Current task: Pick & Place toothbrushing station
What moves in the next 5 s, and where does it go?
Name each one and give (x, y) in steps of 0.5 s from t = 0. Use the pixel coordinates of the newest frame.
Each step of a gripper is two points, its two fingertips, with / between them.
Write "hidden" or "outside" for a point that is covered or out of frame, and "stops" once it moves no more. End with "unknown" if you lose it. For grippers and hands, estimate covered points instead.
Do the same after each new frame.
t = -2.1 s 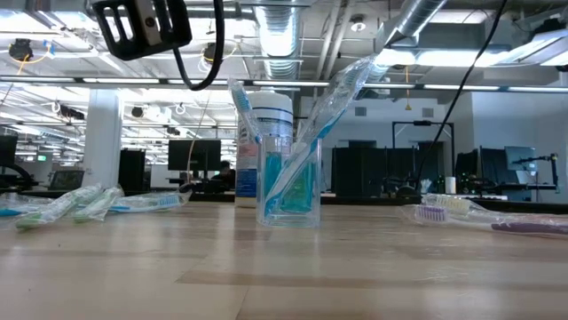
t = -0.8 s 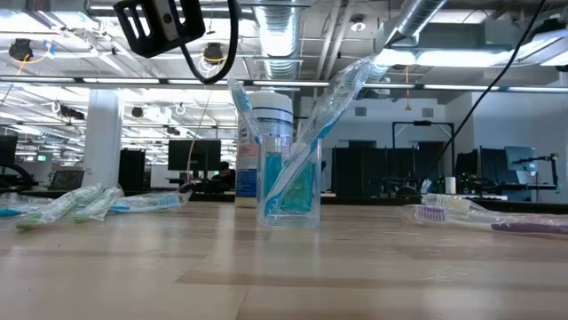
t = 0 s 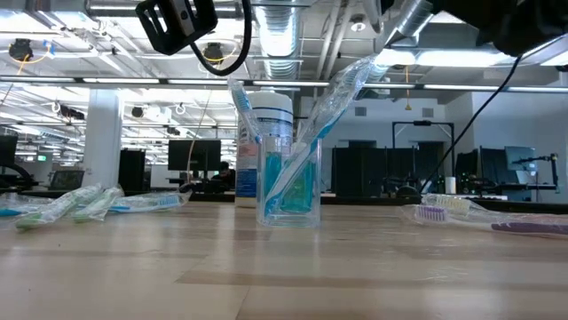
wrapped purple toothbrush: (369, 4) (328, 7) (301, 26) (273, 52) (261, 72) (260, 81) (259, 88) (256, 99) (254, 111) (255, 122) (259, 142)
robot's right gripper: outside outside (300, 1)/(300, 1) (267, 37)/(267, 37) (259, 59)/(259, 59) (258, 62)/(258, 62) (256, 70)/(256, 70) (253, 69)/(253, 69) (241, 104)/(241, 104) (241, 102)/(241, 102) (250, 118)/(250, 118)

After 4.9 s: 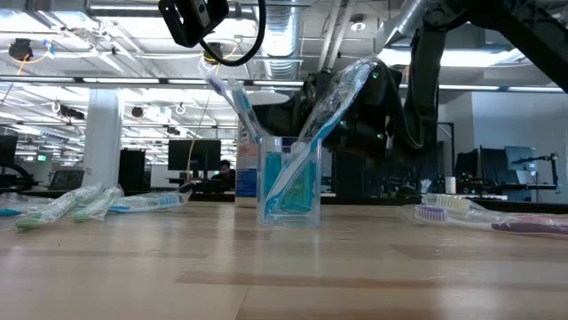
wrapped purple toothbrush: (256, 130) (260, 143) stops
robot's left gripper: outside outside outside outside outside outside (214, 31)/(214, 31) (157, 91)/(157, 91) (102, 139)/(102, 139) (80, 172)/(88, 166) (83, 184)/(100, 173)
robot's right gripper: (244, 110)/(244, 110) (252, 120)/(252, 120) (253, 118)/(252, 122) (255, 104)/(253, 113) (269, 73)/(265, 82) (271, 50)/(265, 60) (280, 8)/(272, 21) (307, 1)/(298, 15) (333, 15)/(323, 29) (344, 32)/(333, 46) (344, 34)/(334, 47)

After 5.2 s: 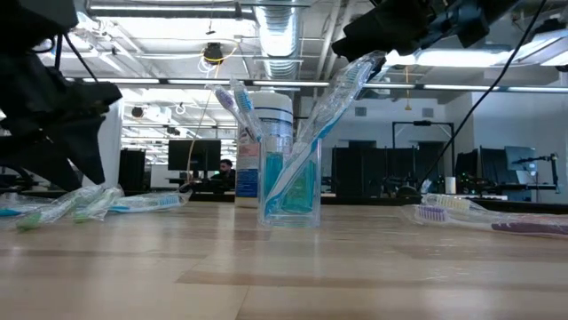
wrapped green toothbrush: (60, 206) (61, 208) (34, 195) (31, 192) (56, 187) (94, 163) (133, 134) (164, 98) (201, 52) (232, 29) (259, 22)
robot's left gripper: (84, 193)/(104, 183) (91, 192)/(109, 184) (92, 200)/(100, 197) (97, 203)/(98, 203) (120, 174)/(120, 174) (152, 138)/(152, 138) (176, 98)/(176, 98) (187, 56)/(187, 56) outside outside outside
robot's right gripper: (344, 34)/(334, 47) (344, 34)/(334, 48) (344, 35)/(334, 48) (345, 38)/(335, 51) (346, 40)/(336, 53) (346, 40)/(336, 53) (346, 40)/(336, 53) (344, 35)/(334, 49) (324, 6)/(315, 22) outside outside

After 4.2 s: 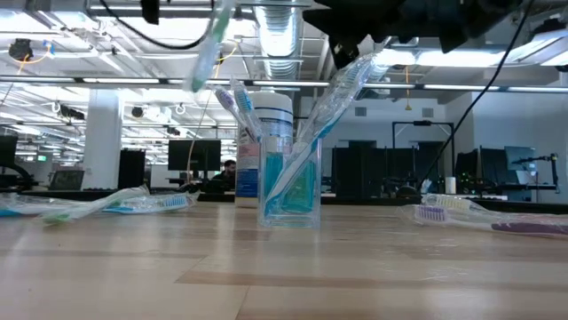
wrapped green toothbrush: (216, 34) (243, 27) (270, 19) (285, 15) (282, 16) (280, 17) (280, 19) (287, 26) (286, 43) (289, 62) (293, 82)
robot's right gripper: outside/(304, 15) outside outside outside outside outside outside outside (276, 7)/(276, 7) (281, 36)/(281, 37) (284, 61)/(284, 61)

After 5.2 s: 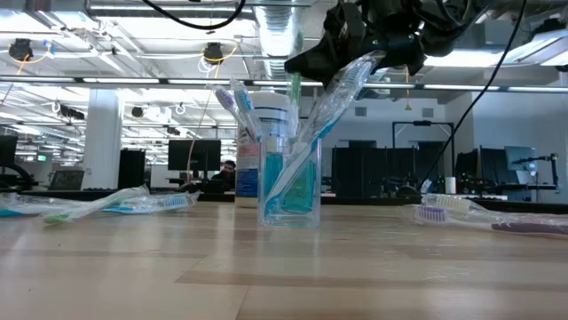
wrapped green toothbrush: (295, 90) (291, 109) (288, 128) (288, 136) (289, 139) (292, 141) (294, 144) (292, 146) (288, 149) stops
robot's right gripper: (285, 66)/(285, 67) (281, 85)/(281, 86) (273, 108)/(273, 109) (274, 106)/(274, 109) (278, 108)/(276, 114) (280, 108)/(277, 121) (293, 81)/(289, 94) (322, 37)/(316, 53) (379, 36)/(368, 54) (441, 65)/(430, 83) (481, 86)/(470, 102)

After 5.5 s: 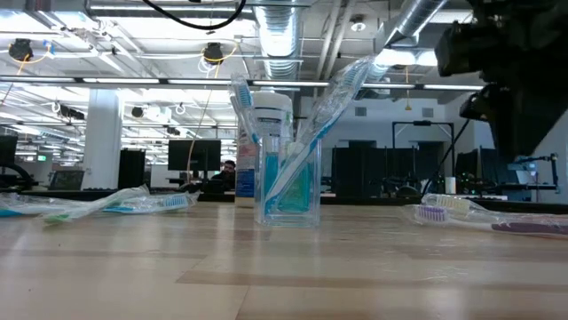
wrapped orange toothbrush: (509, 216) (509, 216) (509, 216) (512, 219) (509, 215) (508, 186) (499, 139) (473, 91) (435, 34) (406, 9) (378, 8)
robot's right gripper: (518, 158)/(503, 164) (503, 193)/(492, 194) (519, 217)/(507, 217) (522, 228)/(515, 228) (516, 218)/(516, 218) (499, 184)/(499, 184) (487, 133)/(487, 133) (452, 78)/(452, 78) outside outside outside

